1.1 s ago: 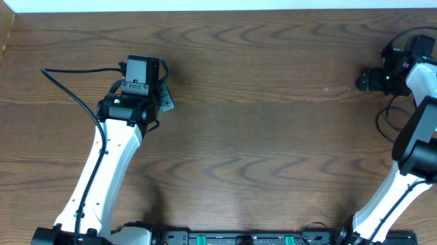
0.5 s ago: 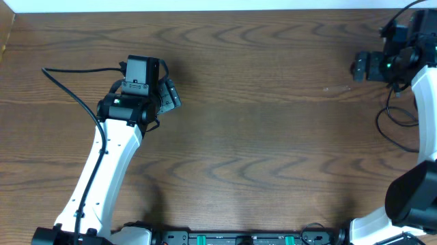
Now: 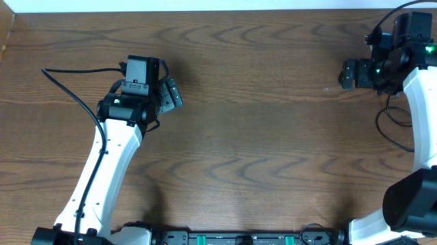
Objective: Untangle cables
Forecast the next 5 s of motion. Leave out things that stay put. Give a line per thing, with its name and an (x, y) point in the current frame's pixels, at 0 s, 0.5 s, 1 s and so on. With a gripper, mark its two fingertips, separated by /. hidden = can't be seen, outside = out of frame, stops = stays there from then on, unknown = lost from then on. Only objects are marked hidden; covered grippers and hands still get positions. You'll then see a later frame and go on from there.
robot's left gripper: (139, 104)/(171, 92) (139, 104)/(171, 92) (139, 104)/(171, 92) (139, 104)/(171, 92) (132, 105)/(165, 93) (122, 108)/(156, 95) (118, 113)/(149, 101) (114, 128)/(143, 119) (113, 145)/(141, 133) (115, 143)/(146, 135) (112, 144)/(144, 135)

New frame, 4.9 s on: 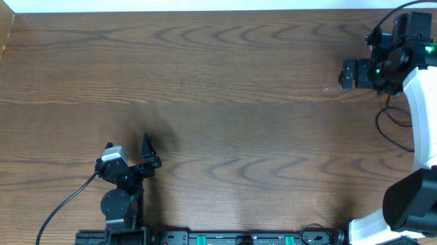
robot's right gripper: (340, 78)/(376, 81) (340, 78)/(376, 81) (340, 78)/(376, 81) (340, 78)/(376, 81) (340, 78)/(376, 81) (350, 66)/(389, 67) (329, 109)/(366, 109) (325, 135)/(360, 135) (331, 136)/(368, 136) stops

